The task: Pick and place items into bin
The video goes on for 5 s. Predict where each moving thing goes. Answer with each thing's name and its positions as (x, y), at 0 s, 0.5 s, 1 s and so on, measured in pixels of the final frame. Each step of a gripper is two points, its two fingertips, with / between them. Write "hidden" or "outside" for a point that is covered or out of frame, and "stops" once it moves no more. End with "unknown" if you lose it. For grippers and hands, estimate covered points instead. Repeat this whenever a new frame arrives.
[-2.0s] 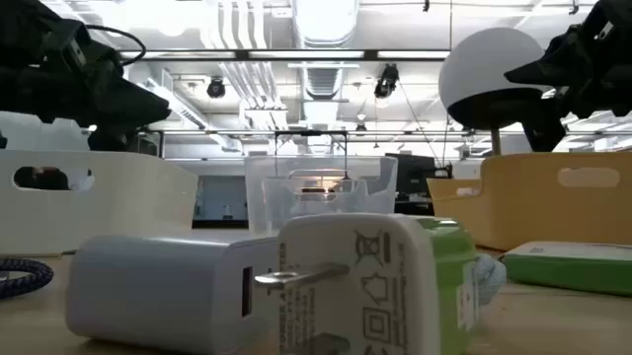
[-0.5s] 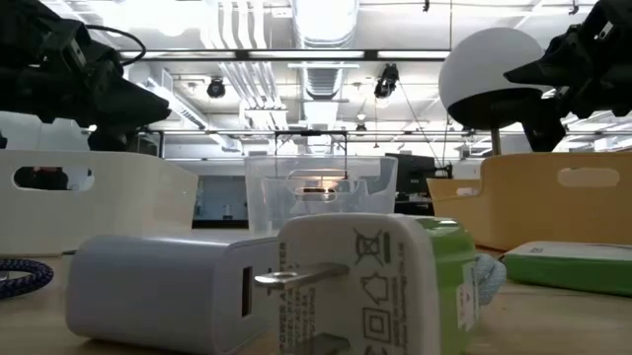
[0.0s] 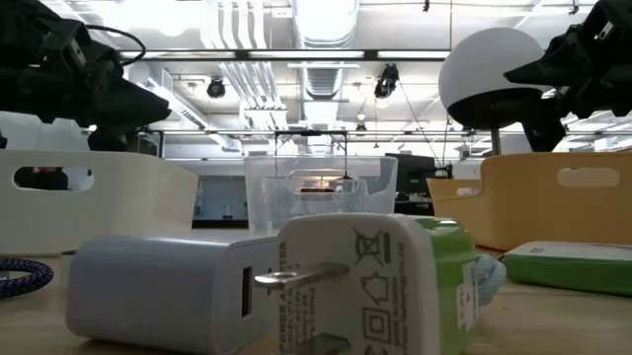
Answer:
robot's left gripper: (164, 124)/(163, 118) (164, 124)/(163, 118) (164, 124)/(163, 118) (167, 118)/(166, 112) (169, 54)/(166, 44) (160, 23)/(156, 13) (166, 7)/outside (200, 52)/(200, 44) (216, 55)/(216, 51) (202, 92)/(203, 83) (192, 94)/(191, 80)
robot's right gripper: (502, 81)/(490, 108) (502, 81)/(490, 108) (502, 81)/(490, 108) (499, 66)/(487, 94) (500, 17)/(490, 48) (510, 8)/(499, 39) (477, 27)/(473, 57) (504, 86)/(518, 103) (625, 105)/outside outside outside

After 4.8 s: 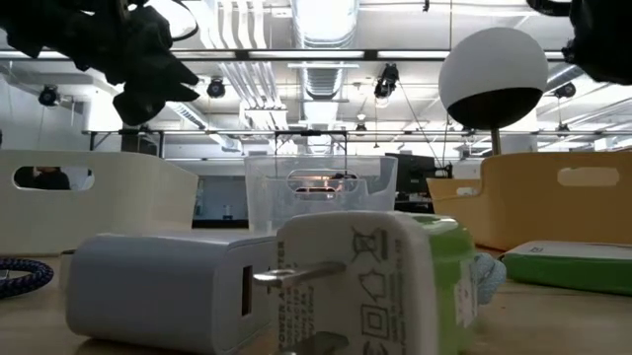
white coiled cable: hidden hidden hidden hidden (419, 55) (336, 62) (323, 64) (261, 78) (200, 92) (136, 128) hidden
robot's left gripper: (195, 92)/(194, 79) (192, 93)/(191, 80) (192, 96)/(191, 83) (204, 71)/(203, 56) (231, 71)/(231, 49) (289, 45)/(289, 9) (307, 56)/(311, 21) (326, 58)/(329, 43) (245, 106)/(245, 105) (147, 121)/(147, 121) (174, 162)/(178, 149)
robot's right gripper: outside outside outside outside (397, 66)/(397, 67) (330, 72)/(330, 73) (331, 70)/(331, 70) (332, 69)/(333, 71) (350, 76)/(361, 89) (360, 83)/(370, 96) (364, 87)/(374, 99)

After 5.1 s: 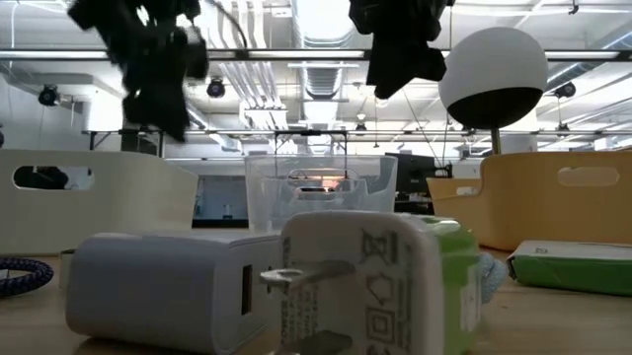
light blue braided cable: (468, 279) (468, 279) (468, 279) (471, 278) (507, 280) (509, 278) (507, 277) (507, 277) (512, 266) (346, 121) hidden
green and white power adapter: (375, 288) (375, 288) (375, 288) (375, 288) (372, 288) (363, 287) stops
robot's left gripper: (188, 136)/(192, 121) (182, 59)/(172, 31) (138, 51)/(125, 29) (149, 43)/(133, 20) (125, 51)/(102, 22) (118, 35)/(93, 5) (112, 21)/outside (104, 36)/(75, 9) (105, 36)/(76, 9) outside outside
robot's right gripper: (370, 90)/(378, 101) (410, 93)/(389, 94) (402, 112)/(423, 135) (392, 204)/(445, 228) (463, 251)/(537, 255) (475, 259)/(548, 256) (408, 237)/(464, 232) (445, 288)/(503, 279) (451, 313)/(468, 310) (322, 144)/(326, 145) outside

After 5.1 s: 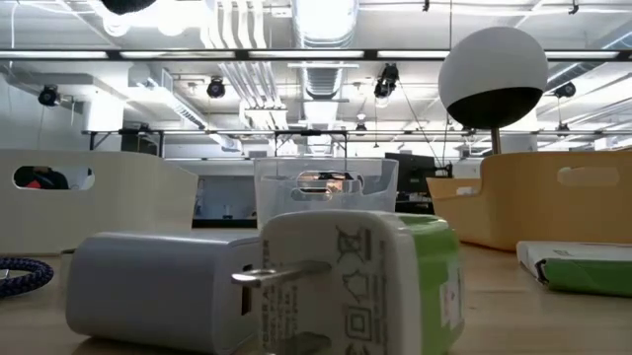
light blue braided cable: hidden hidden hidden hidden (209, 6) (171, 65) (130, 140) hidden hidden hidden hidden
robot's left gripper: outside outside outside outside outside (146, 71)/(146, 70) (72, 150)/(87, 134) outside outside outside outside
robot's right gripper: outside outside outside outside outside outside outside/(324, 3) outside outside/(330, 16) (333, 8)/(350, 33) (358, 31)/(371, 52)

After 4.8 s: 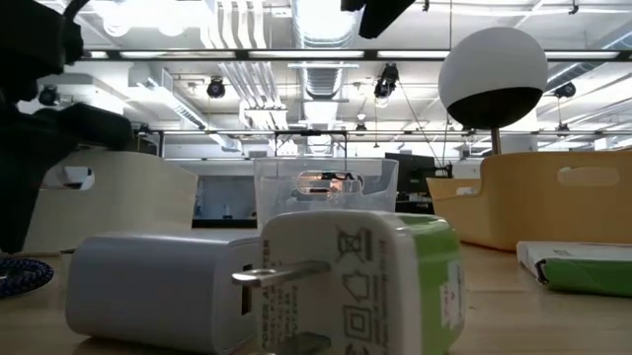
black cable: hidden (14, 249) (55, 111) (108, 82) hidden hidden hidden hidden hidden hidden hidden
navy braided cable: (22, 277) (22, 277) (22, 277) (22, 277) (22, 277) (22, 277) (22, 277) (22, 277) (22, 277) (18, 287) (59, 215)
robot's left gripper: outside outside (24, 93)/(23, 93) (129, 58)/(129, 58) (109, 141)/(117, 134) outside outside outside outside outside outside
robot's right gripper: (348, 19)/(363, 42) (368, 50)/(383, 67) (365, 44)/(382, 62) (364, 54)/(402, 68) (364, 55)/(396, 67) (372, 54)/(401, 66) (480, 37)/(488, 55) outside outside outside outside

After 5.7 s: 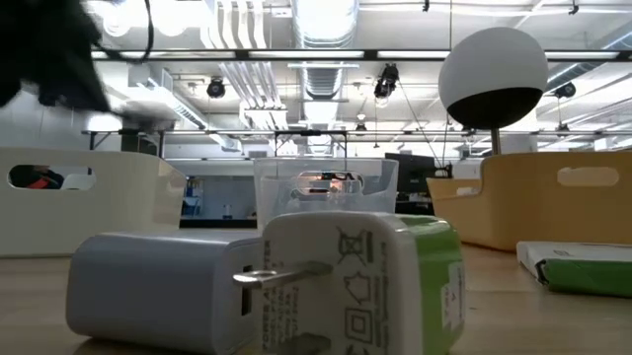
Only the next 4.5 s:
navy braided cable: (117, 114) (65, 180) hidden hidden hidden hidden hidden hidden hidden hidden
robot's left gripper: (100, 116)/(100, 116) (50, 165)/(64, 159) outside outside (18, 202)/(18, 202) (46, 188)/(46, 188) outside outside outside outside
robot's right gripper: outside outside outside outside outside outside outside outside outside/(415, 131) (561, 209)/(342, 193)

